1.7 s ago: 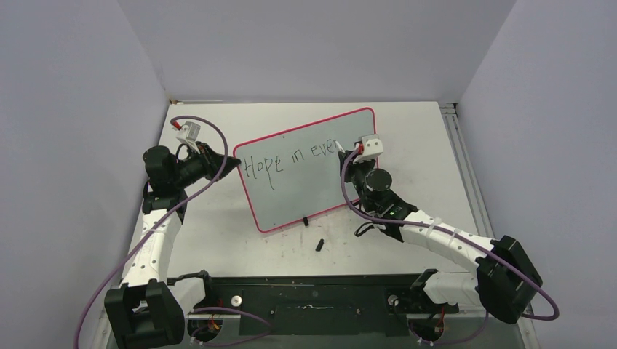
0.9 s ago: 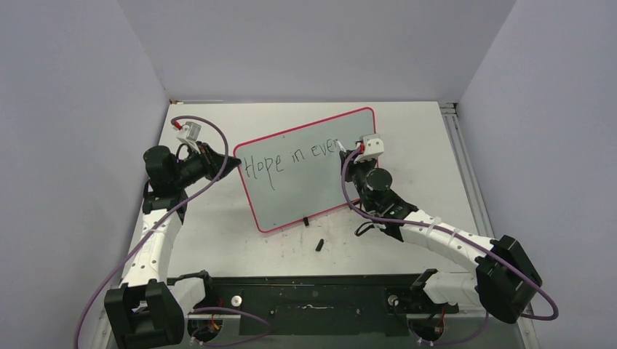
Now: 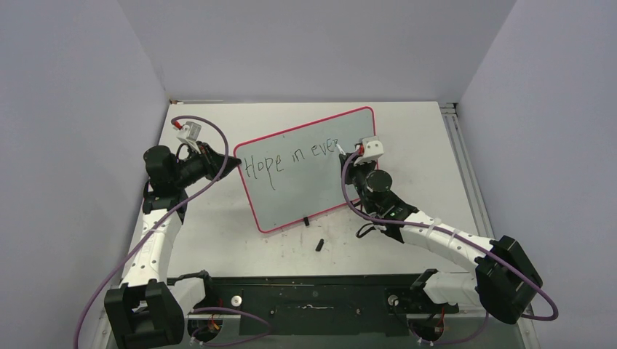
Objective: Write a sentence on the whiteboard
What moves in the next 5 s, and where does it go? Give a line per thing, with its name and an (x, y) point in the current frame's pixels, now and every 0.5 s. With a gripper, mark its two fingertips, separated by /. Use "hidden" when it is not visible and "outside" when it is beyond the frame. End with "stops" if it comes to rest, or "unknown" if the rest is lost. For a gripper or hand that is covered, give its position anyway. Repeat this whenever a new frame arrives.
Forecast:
white marker pen: (344, 154) (345, 158) (346, 157) (347, 156) (348, 155) (350, 155) (351, 153) (352, 150) (351, 153) (345, 164) (344, 168)
robot's right gripper: (342, 154)/(347, 153) (344, 158)/(348, 157) (345, 156)/(350, 155) (345, 154)/(350, 153) (346, 151)/(350, 150) (347, 156)/(352, 155) (350, 152)/(354, 151) (349, 150)/(354, 149) (349, 151)/(354, 150) (342, 164)/(347, 163) (341, 168)/(345, 167)

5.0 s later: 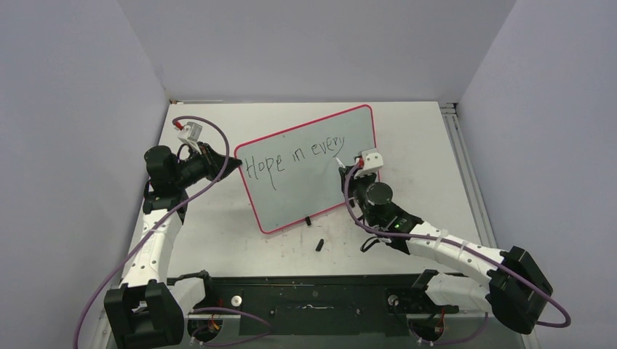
white marker pen: (344, 168) (360, 155) (364, 142) (359, 140) (359, 143) (361, 154) (362, 151) stops
robot's right gripper: (342, 167)/(346, 166) (358, 154)/(363, 153) (359, 143)/(363, 142) (356, 138)/(361, 137) (357, 140)/(362, 139) (360, 154)/(364, 153) (362, 150)/(366, 149) (360, 148)/(364, 147) (363, 147)/(367, 146) (361, 149)/(366, 148) (357, 152)/(362, 152)

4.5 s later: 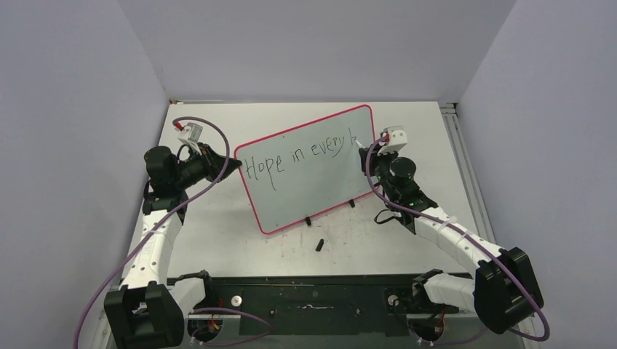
robot's right gripper: (361, 149)/(365, 149) (358, 152)/(362, 151) (360, 147)/(364, 147) (359, 144)/(363, 143) (360, 144)/(365, 143) (362, 149)/(367, 149) (363, 153)/(368, 153) (362, 144)/(366, 143) (365, 142)/(369, 142) (364, 142)/(369, 142) (375, 136)/(380, 136)

